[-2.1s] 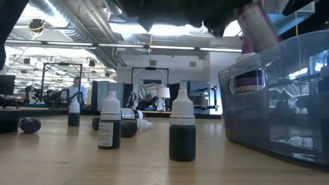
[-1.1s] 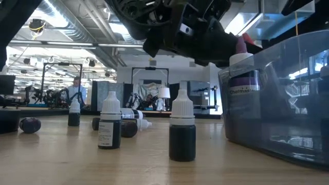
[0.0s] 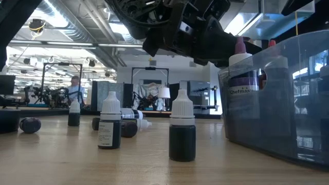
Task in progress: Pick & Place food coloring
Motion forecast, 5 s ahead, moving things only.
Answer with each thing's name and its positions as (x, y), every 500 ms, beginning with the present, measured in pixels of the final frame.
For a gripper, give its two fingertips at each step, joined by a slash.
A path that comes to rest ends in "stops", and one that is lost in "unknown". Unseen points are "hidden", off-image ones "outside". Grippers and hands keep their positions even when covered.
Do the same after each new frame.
robot's left gripper: (263, 57)/(258, 52) (228, 36)/(226, 29) (172, 38)/(169, 33) (141, 73)/(138, 68) (133, 81)/(130, 75) stops
robot's right gripper: (293, 5)/(286, 9) (277, 26)/(277, 29) (252, 32)/(253, 34) (235, 52)/(235, 54) (232, 55)/(233, 56) (228, 67)/(230, 69) (223, 70)/(227, 73) (221, 95)/(233, 100) (220, 108)/(233, 112) (222, 120)/(235, 122) (227, 121)/(234, 122)

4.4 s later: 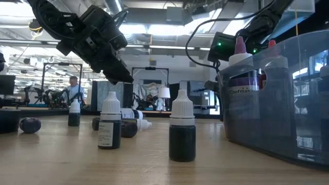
orange food coloring bottle: hidden hidden (222, 107) (218, 72) hidden hidden hidden (218, 105) (216, 104) (207, 104) (200, 104)
robot's right gripper: (222, 119)/(235, 122) (226, 121)/(234, 122) (224, 116)/(229, 117) (206, 59)/(211, 60) (224, 67)/(228, 68) (223, 80)/(228, 80) (205, 83)/(210, 82) (204, 89)/(209, 88) (204, 91)/(210, 90) (197, 81)/(203, 81) (203, 81)/(209, 80)

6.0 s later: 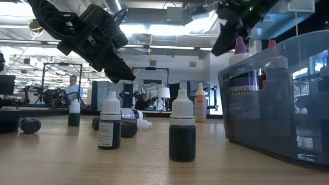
orange food coloring bottle: (200, 104) (200, 104) (200, 104) (200, 104) (201, 104) (208, 73) (254, 19) (299, 30) (304, 66) (310, 91) (313, 103)
robot's right gripper: (212, 49)/(215, 51) (208, 40)/(212, 43) (197, 70)/(200, 73) (197, 89)/(200, 91) (198, 93)/(200, 94) (203, 65)/(205, 67) outside/(253, 8) (298, 9)/(291, 18) (305, 35)/(297, 40) (310, 68)/(302, 68) (311, 67)/(302, 67)

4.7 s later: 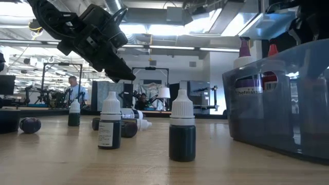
robot's left gripper: (135, 78)/(131, 73) (135, 78)/(131, 73) (135, 79)/(131, 72) (138, 75)/(134, 68) (143, 66)/(141, 58) (143, 66)/(141, 58) (144, 67)/(140, 56) (144, 66)/(138, 53) (119, 90)/(112, 83) (97, 98)/(85, 95) (85, 113)/(72, 112)
robot's right gripper: (311, 73)/(302, 73) (311, 48)/(301, 50) (293, 13)/(280, 18) (276, 14)/(266, 20) (282, 27)/(271, 32) (272, 27)/(263, 30) stops

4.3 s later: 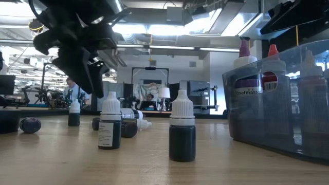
small dark dropper bottle with white cap: (74, 113) (76, 113) (78, 112) (92, 103) (134, 78) (182, 75) (195, 103) (196, 112) (195, 115) stops
robot's left gripper: (102, 97)/(92, 93) (88, 105)/(75, 103) (82, 120)/(71, 120) (95, 115)/(91, 114) (144, 76)/(142, 75) (192, 78)/(191, 77) (199, 116)/(198, 117) (199, 116)/(198, 116) (199, 116)/(198, 116) (198, 79)/(197, 77) (180, 60)/(179, 55)
robot's right gripper: (271, 25)/(262, 28) (271, 25)/(262, 28) (271, 25)/(262, 28) (271, 25)/(262, 28) (271, 25)/(262, 28) (271, 24)/(262, 28) (271, 26)/(263, 29) (272, 26)/(263, 30) (272, 26)/(263, 30) (267, 16)/(259, 22) (228, 42)/(221, 46)

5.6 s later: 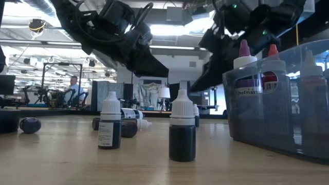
robot's right gripper: (191, 88)/(190, 88) (192, 99)/(191, 99) (189, 95)/(188, 96) (197, 101)/(194, 101) (197, 102)/(193, 102) (194, 111)/(189, 109) (194, 111)/(192, 110) (202, 84)/(200, 84) (284, 1)/(279, 6) outside outside

